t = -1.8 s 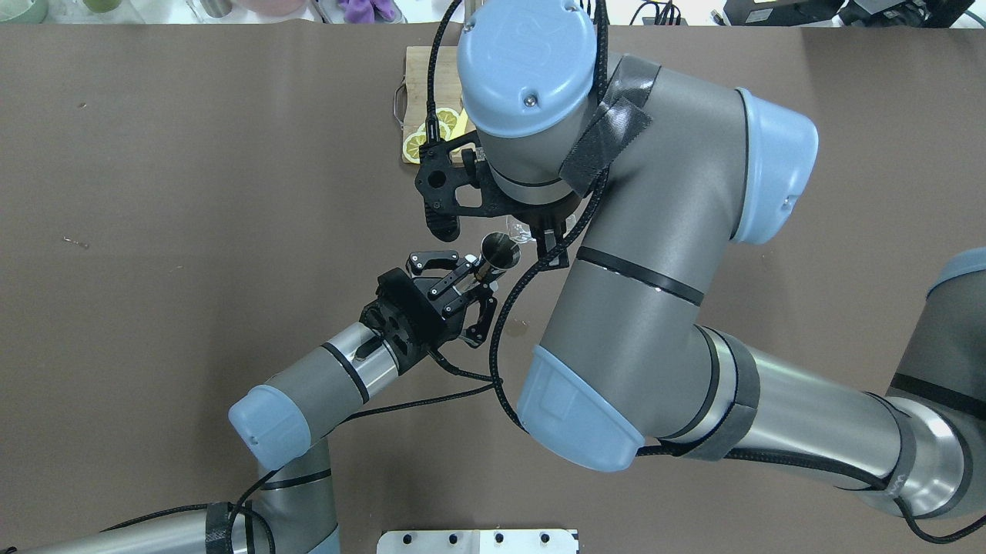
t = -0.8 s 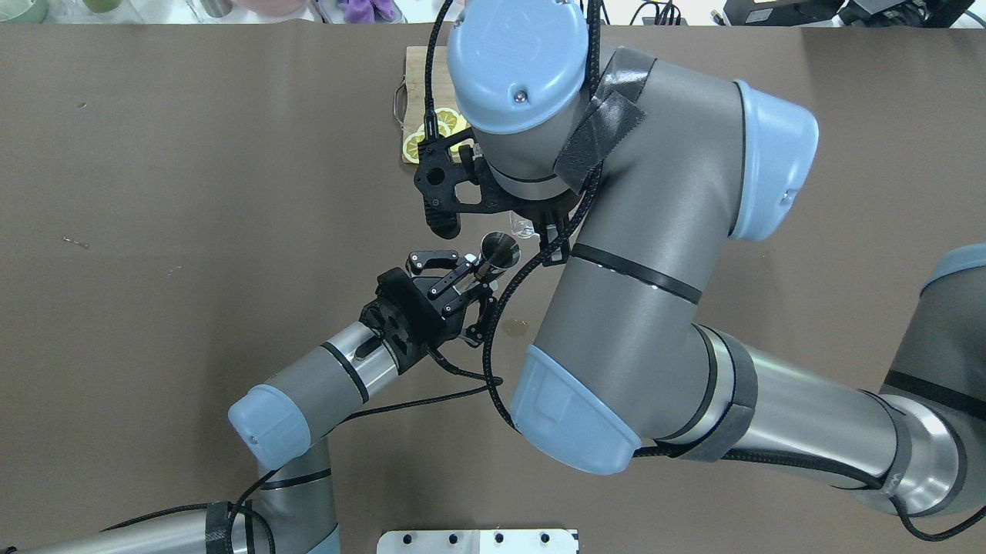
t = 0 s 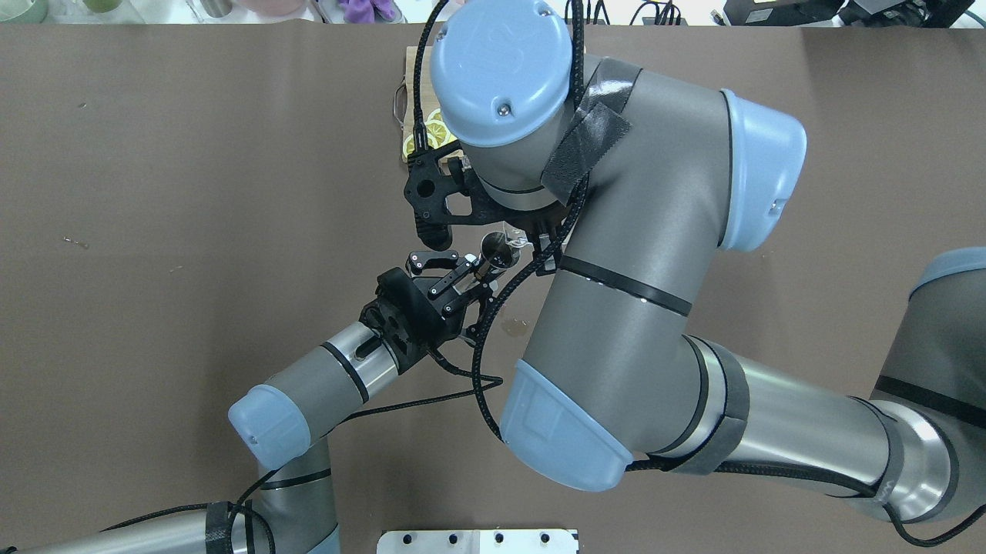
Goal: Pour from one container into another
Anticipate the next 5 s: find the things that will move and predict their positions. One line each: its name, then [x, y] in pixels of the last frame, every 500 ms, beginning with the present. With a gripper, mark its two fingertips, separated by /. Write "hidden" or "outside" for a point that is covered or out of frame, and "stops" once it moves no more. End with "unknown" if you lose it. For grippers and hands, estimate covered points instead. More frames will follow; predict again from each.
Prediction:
steel jigger: [493, 259] [493, 259] [493, 259] [493, 259] [493, 259] [493, 259] [493, 259] [493, 259] [491, 254] [478, 230] [448, 172]
small clear glass cup: [522, 234] [521, 235] [520, 235] [519, 235] [518, 233] [523, 227] [548, 213] [612, 191] [682, 174] [770, 173] [829, 166]
robot's left gripper: [496, 256]/[506, 267] [496, 256]/[507, 267] [496, 255]/[506, 267] [496, 255]/[506, 267] [496, 255]/[506, 267] [496, 255]/[506, 267] [496, 256]/[506, 267] [497, 256]/[507, 267] [496, 254]/[506, 266] [482, 228]/[492, 240] [448, 167]/[459, 178]
robot's right gripper: [549, 251]/[541, 212] [547, 252]/[539, 213] [545, 252]/[537, 213] [544, 251]/[536, 212] [543, 250]/[534, 210] [537, 249]/[530, 209] [562, 237]/[556, 197] [614, 214]/[610, 174] [681, 202]/[677, 164] [762, 205]/[758, 169] [812, 195]/[809, 161]

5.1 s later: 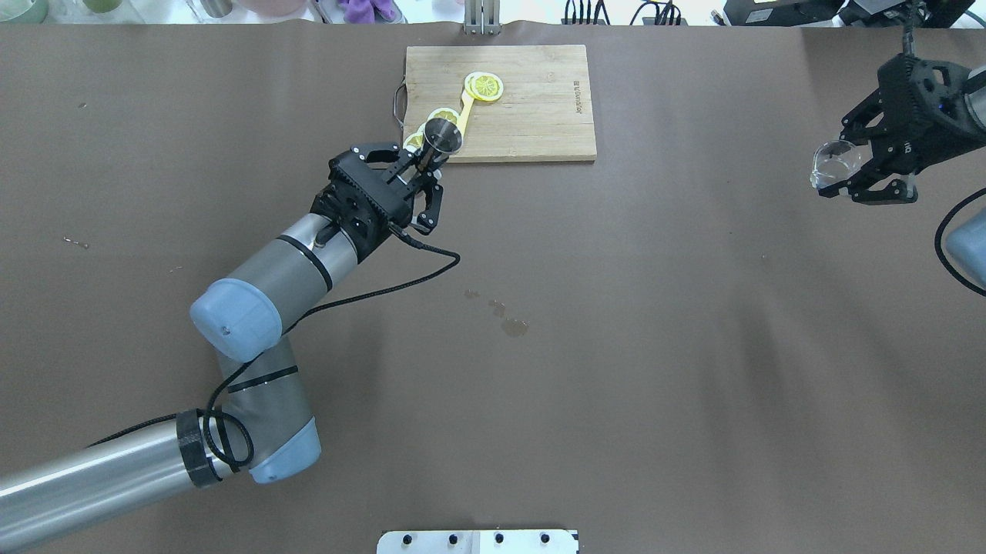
steel jigger: [433, 149] [353, 80] [299, 77] [242, 92] [200, 112] [208, 112] [208, 112] [184, 134] [157, 157] [131, 179] [111, 198]
small clear glass cup: [838, 166] [852, 177] [853, 190] [849, 192] [837, 189] [838, 205] [825, 220] [816, 228] [807, 236] [802, 242] [795, 238]
robot's left gripper: [433, 145]/[444, 156] [349, 75]/[362, 86] [308, 70]/[320, 81] [248, 98]/[260, 109] [213, 116]/[225, 126] [220, 116]/[232, 126] [221, 119]/[234, 126] [207, 140]/[221, 143] [181, 163]/[197, 164] [142, 178]/[157, 175] [119, 192]/[134, 188]
robot's right gripper: [821, 193]/[817, 160] [837, 201]/[832, 171] [840, 219]/[834, 189] [835, 213]/[834, 184] [816, 206]/[821, 177] [815, 220]/[825, 194] [805, 234]/[814, 208] [783, 244]/[790, 218] [782, 248]/[788, 223] [784, 256]/[790, 231] [778, 250]/[784, 226]

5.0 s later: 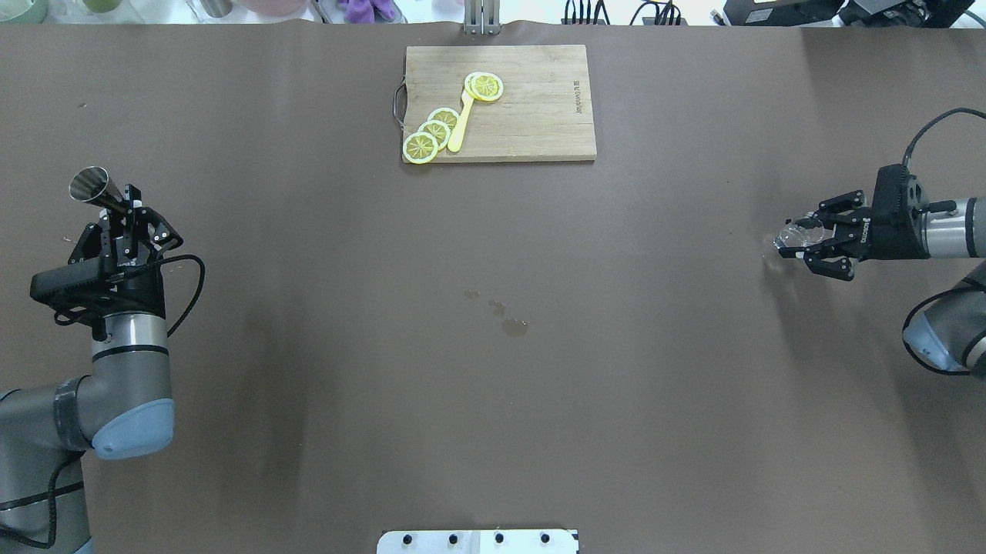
steel jigger: [111, 197] [122, 219] [133, 241] [129, 252] [111, 260] [114, 270] [117, 280] [121, 285] [124, 287] [129, 291] [133, 296]
small clear glass cup: [796, 239] [752, 236] [710, 234] stops
robot's left gripper: [119, 191]/[134, 187] [123, 209]/[137, 205] [138, 230]/[152, 227] [136, 239]/[150, 237] [116, 247]/[131, 245] [118, 258]/[132, 256] [121, 264]/[135, 262] [125, 269]/[139, 267] [127, 271]/[141, 269] [129, 274]/[143, 273] [120, 276]/[150, 274]
robot's right gripper: [779, 251]/[786, 226] [727, 237]/[734, 212] [698, 242]/[705, 218] [696, 249]/[703, 225] [693, 251]/[700, 227] [699, 261]/[712, 216] [712, 247]/[727, 200] [759, 209]/[780, 162] [811, 190]/[847, 152] [882, 183]/[933, 154] [960, 202]/outside

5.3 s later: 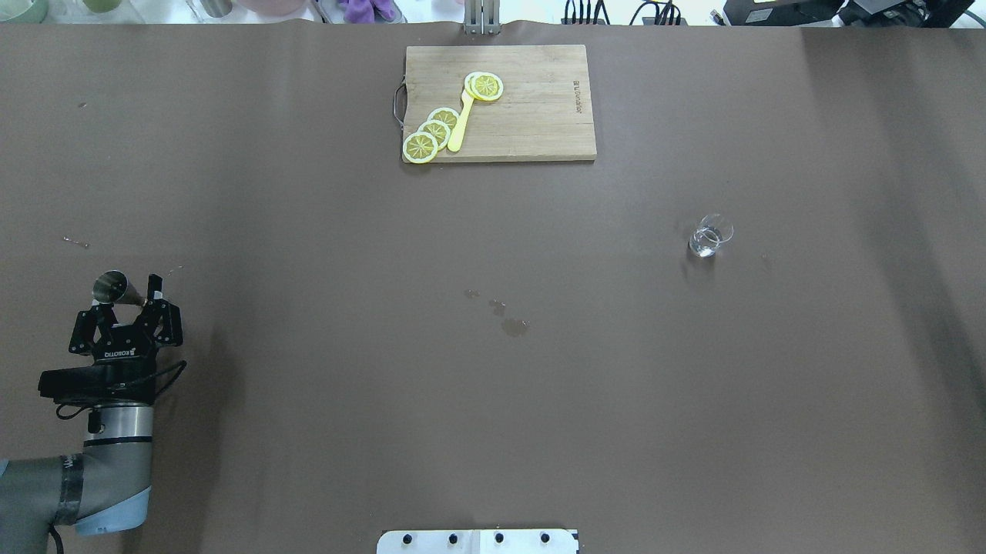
robot's left gripper: [114, 278]/[154, 275] [97, 284]/[160, 279] [101, 290]/[165, 288] [93, 293]/[157, 293] [86, 292]/[152, 295] [72, 288]/[139, 291] [73, 282]/[141, 285] [89, 280]/[160, 283] [129, 279]/[202, 280] [196, 267]/[269, 266] [238, 228]/[310, 222]

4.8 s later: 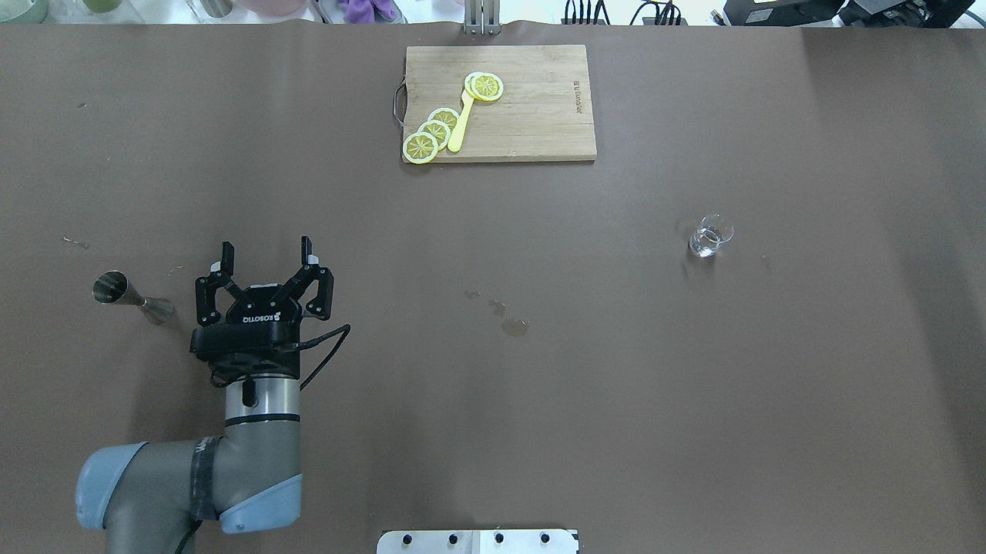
robot's left gripper: [231, 243]/[303, 239] [244, 188]/[316, 181] [258, 138]/[329, 129] [242, 78]/[315, 94] [179, 62]/[241, 107] [82, 146]/[131, 191] outside/[33, 214] outside outside outside outside

